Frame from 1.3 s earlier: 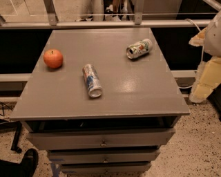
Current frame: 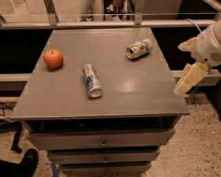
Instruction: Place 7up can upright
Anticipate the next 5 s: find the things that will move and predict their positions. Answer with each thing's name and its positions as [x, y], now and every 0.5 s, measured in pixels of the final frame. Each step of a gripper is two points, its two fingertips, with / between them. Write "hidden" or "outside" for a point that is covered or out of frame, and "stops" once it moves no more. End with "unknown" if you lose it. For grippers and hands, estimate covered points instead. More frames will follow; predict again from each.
robot gripper: [176, 93]/[179, 47] [161, 79]/[164, 38] [148, 66]/[151, 28] [144, 60]/[146, 21] [143, 60]/[145, 21] [145, 59]/[139, 20] [146, 59]/[134, 21] [148, 59]/[130, 25] [150, 60]/[130, 29] [147, 63]/[128, 38] [141, 61]/[126, 43]

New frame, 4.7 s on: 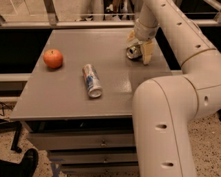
7up can: [139, 49] [137, 48] [135, 44] [132, 40] [130, 35] [130, 38] [129, 41] [129, 44] [130, 48] stops
robot gripper: [146, 64]/[127, 41] [138, 59]/[126, 44] [133, 54]/[124, 41] [129, 49]/[123, 33] [125, 43]/[121, 26] [124, 44]/[123, 28] [123, 44]/[126, 30] [122, 45]/[128, 32] [123, 47]/[131, 37] [123, 48]/[132, 38] [123, 48]/[132, 39]

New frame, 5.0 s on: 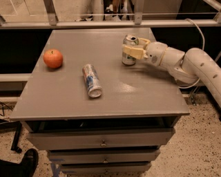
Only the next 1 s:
robot gripper: [123, 48]/[132, 39] [128, 54]/[140, 40] [141, 70]/[160, 43]

